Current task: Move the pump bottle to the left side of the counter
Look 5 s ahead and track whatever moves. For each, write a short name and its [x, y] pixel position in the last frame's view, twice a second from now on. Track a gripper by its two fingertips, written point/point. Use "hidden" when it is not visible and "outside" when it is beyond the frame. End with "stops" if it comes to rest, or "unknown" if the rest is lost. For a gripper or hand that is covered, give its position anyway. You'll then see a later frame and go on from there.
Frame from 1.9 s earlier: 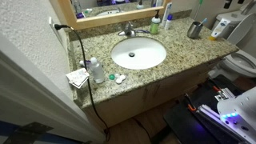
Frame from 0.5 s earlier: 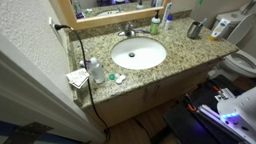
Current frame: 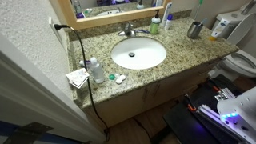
gripper: outside outside [170, 11]/[160, 4] [168, 13]/[158, 7] [163, 18]/[154, 12] [161, 22]/[153, 15] [160, 21]/[153, 15] [163, 16]/[155, 9] [167, 15]/[157, 9] [163, 20]/[154, 14] [162, 19]/[156, 16]

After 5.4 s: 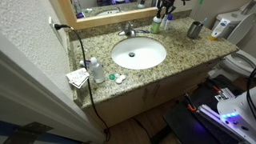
green soap pump bottle: [156, 24] [156, 24] [156, 24] [156, 23] [159, 20] [167, 5] [164, 5] [153, 11] [142, 17] [130, 22] [120, 26]
gripper: [163, 18]/[158, 15] [164, 19]/[155, 13] [161, 19]/[155, 15] [161, 18]/[158, 16] [163, 15]/[160, 13] outside outside outside [143, 8]/[139, 9] [136, 9]/[131, 10] [121, 16]/[117, 17]

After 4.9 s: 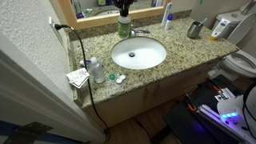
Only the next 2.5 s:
green soap pump bottle: [124, 25] [109, 29] [106, 33] [103, 42] [99, 43] [96, 44]
gripper: [126, 14]/[122, 16] [111, 19]/[108, 21] [108, 23]/[104, 25] [104, 34]/[101, 36] [100, 36]/[97, 38] [101, 30]/[92, 35]

